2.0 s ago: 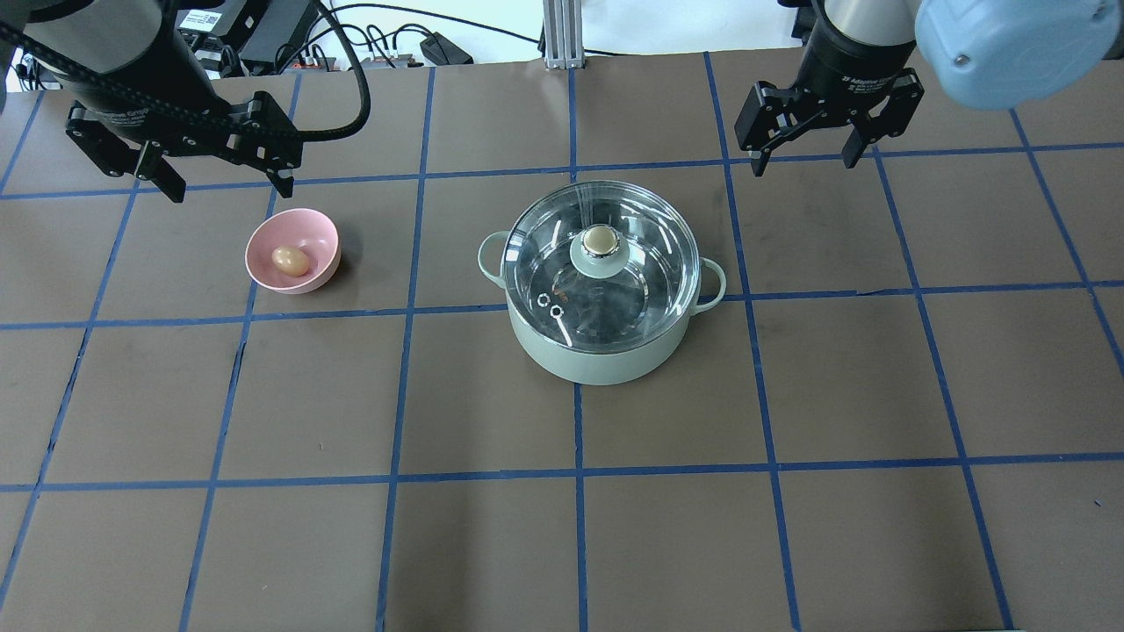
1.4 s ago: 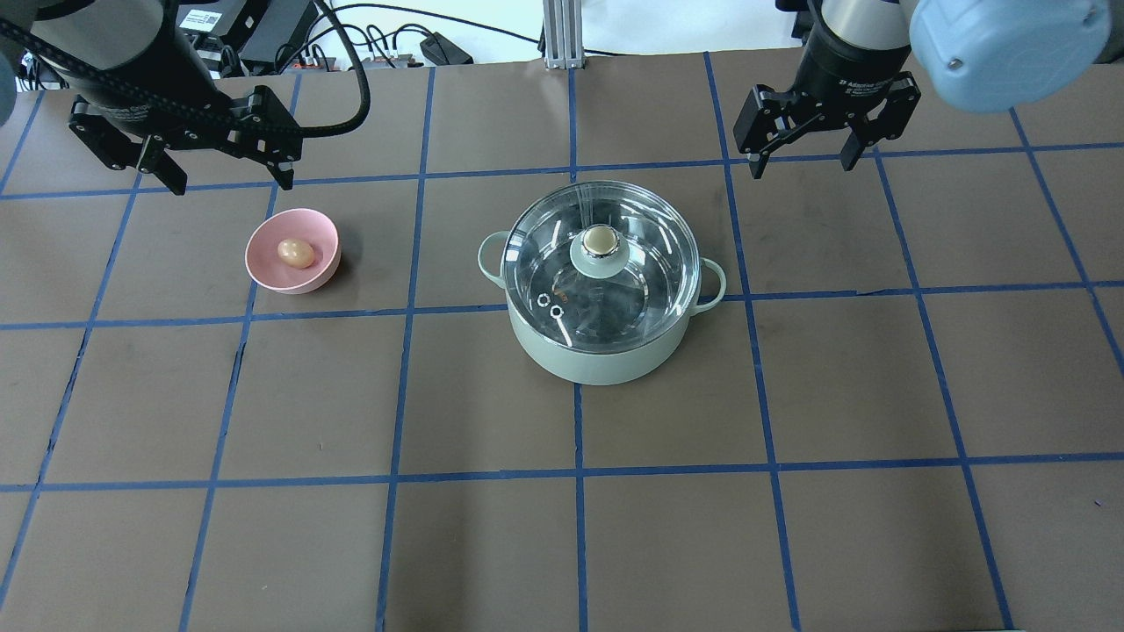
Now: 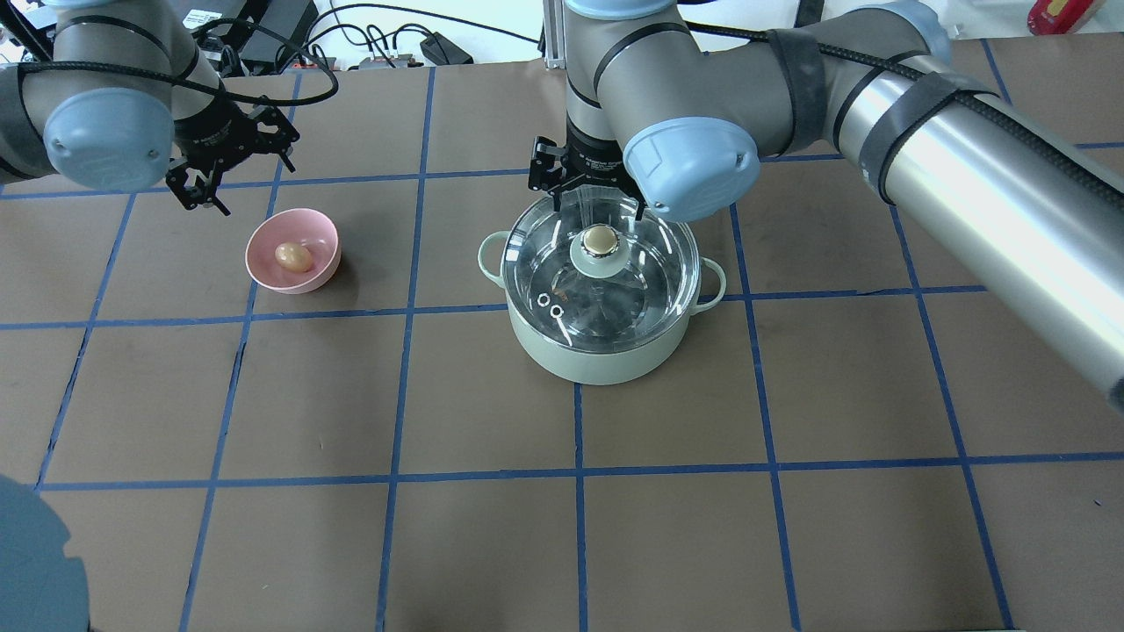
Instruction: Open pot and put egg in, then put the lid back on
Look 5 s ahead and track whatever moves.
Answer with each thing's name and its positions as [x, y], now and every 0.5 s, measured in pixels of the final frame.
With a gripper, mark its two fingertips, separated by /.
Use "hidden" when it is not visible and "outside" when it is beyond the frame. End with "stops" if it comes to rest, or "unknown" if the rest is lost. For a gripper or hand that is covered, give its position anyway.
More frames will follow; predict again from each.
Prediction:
brown egg: [293, 256] [297, 249] [298, 250] [294, 253] [298, 249] [299, 249] [297, 254] [298, 253] [296, 249] [283, 232] [292, 193]
glass pot lid: [601, 265] [601, 265] [601, 265] [601, 265] [604, 262] [618, 233] [707, 195] [784, 186] [827, 182] [839, 181] [843, 182]
robot's left gripper: [228, 209]/[287, 170] [234, 225]/[281, 181] [257, 240]/[299, 195] [271, 259]/[312, 216] [274, 272]/[313, 231] [279, 272]/[313, 237] [285, 277]/[318, 243] [288, 276]/[318, 246] [294, 270]/[314, 250] [282, 252]/[303, 231] [268, 225]/[290, 200]
robot's right gripper: [563, 212]/[636, 221] [570, 238]/[643, 247] [572, 249]/[643, 258] [576, 255]/[638, 262] [585, 254]/[624, 259] [592, 226]/[632, 229] [687, 185]/[729, 184] [778, 176]/[821, 170] [814, 173]/[857, 164] [831, 173]/[873, 165] [831, 174]/[873, 166]

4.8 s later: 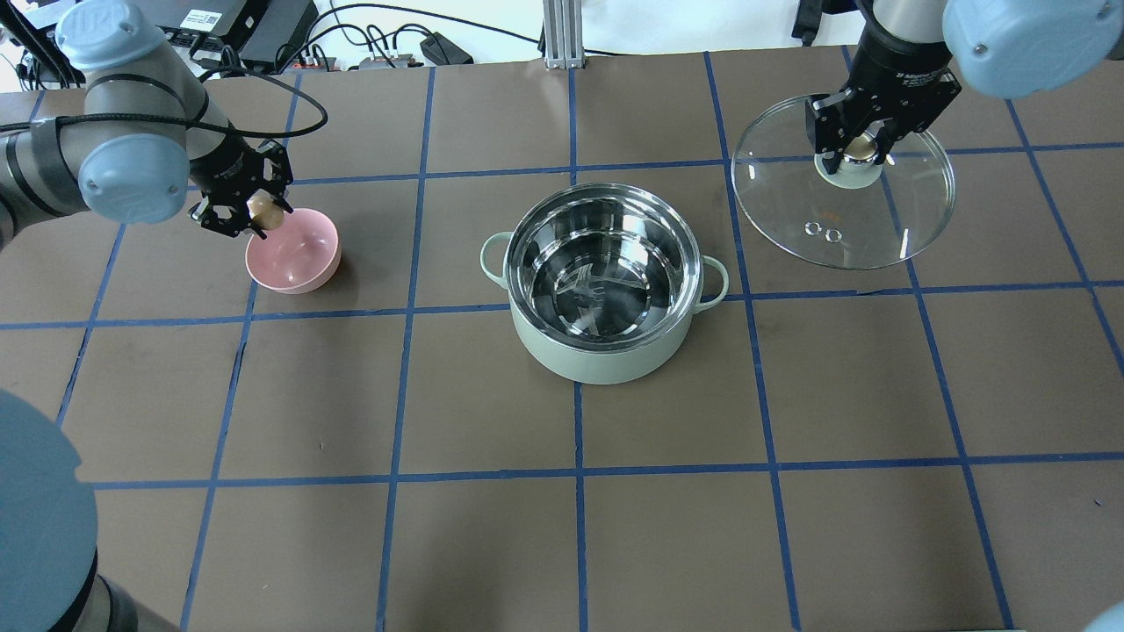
brown egg: [267, 212] [324, 169] [452, 177] [549, 199] [585, 227] [592, 251] [594, 267] [594, 272] stops
robot's left gripper: [265, 235]/[287, 212] [315, 197]/[333, 168] [455, 183]/[463, 150] [561, 224]/[565, 193] [596, 249]/[600, 219] [604, 273]/[608, 245] [603, 286]/[607, 258] [604, 289]/[608, 261] [604, 292]/[608, 265] [601, 297]/[608, 255] [592, 267]/[606, 211]

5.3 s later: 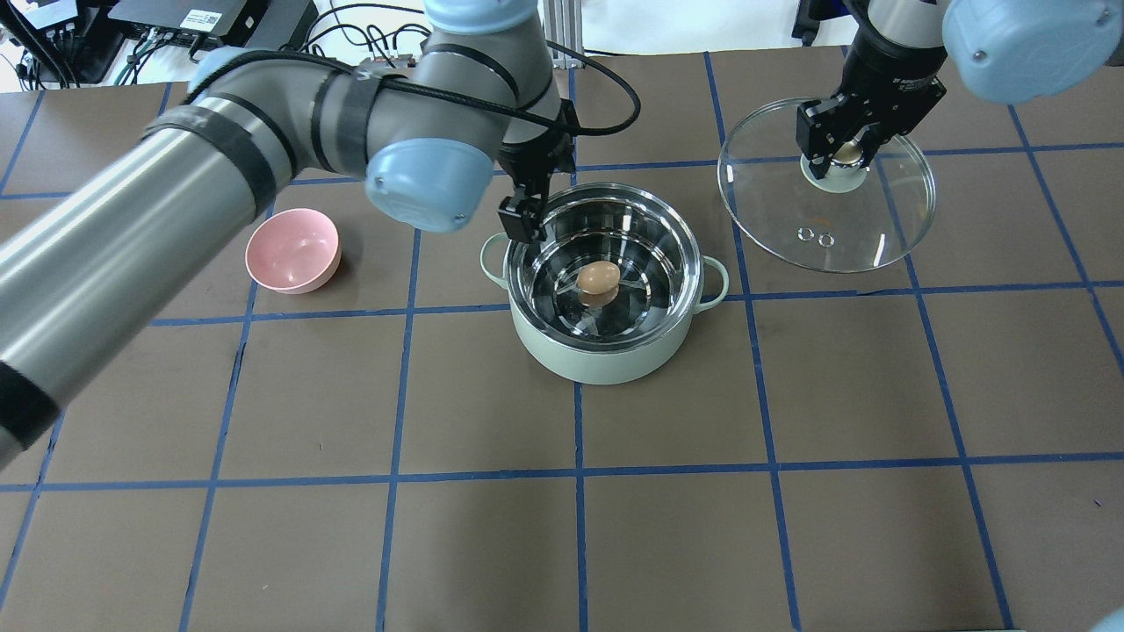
glass pot lid: [827, 184] [808, 188] [730, 213] [651, 239] [608, 255] [605, 259] stops
robot's left gripper: [543, 234]/[566, 174] [374, 171]/[430, 115] [248, 132]/[333, 107] [225, 128]/[318, 121] [240, 131]/[331, 123] stops
robot's right gripper: [818, 178]/[857, 169] [798, 179]/[838, 171] [712, 196]/[753, 189] [619, 229]/[660, 222] [582, 252]/[622, 246] stops

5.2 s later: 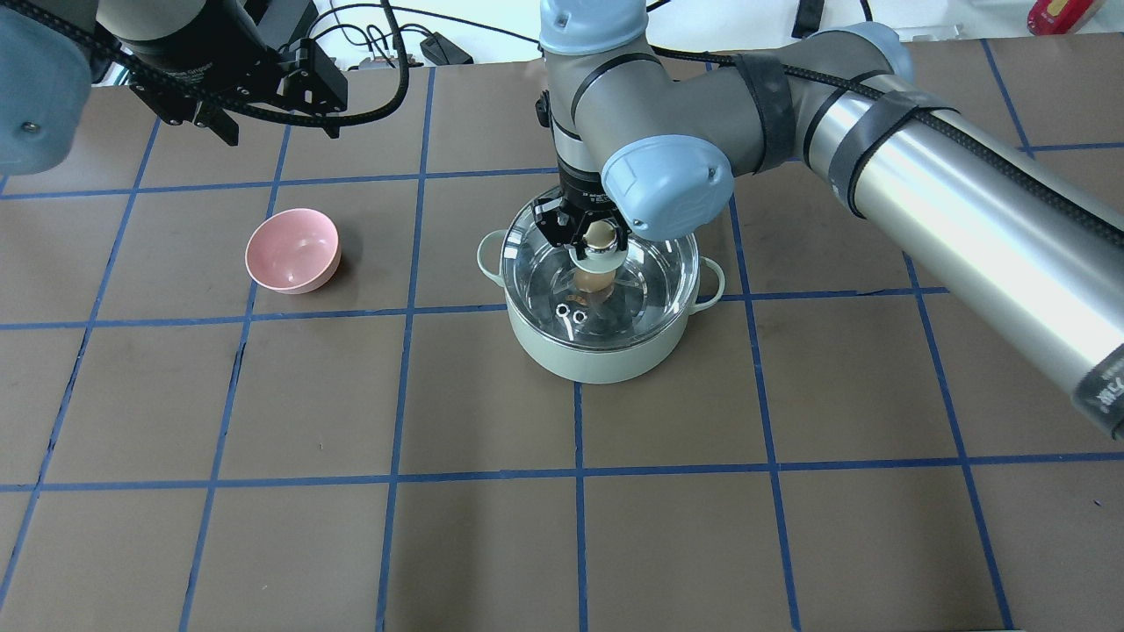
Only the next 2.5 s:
robot's right gripper: [582, 259]/[620, 251] [581, 257]/[619, 250] [581, 257]/[618, 249] [585, 255]/[655, 242] [714, 202]/[798, 201] [799, 163]/[892, 165]

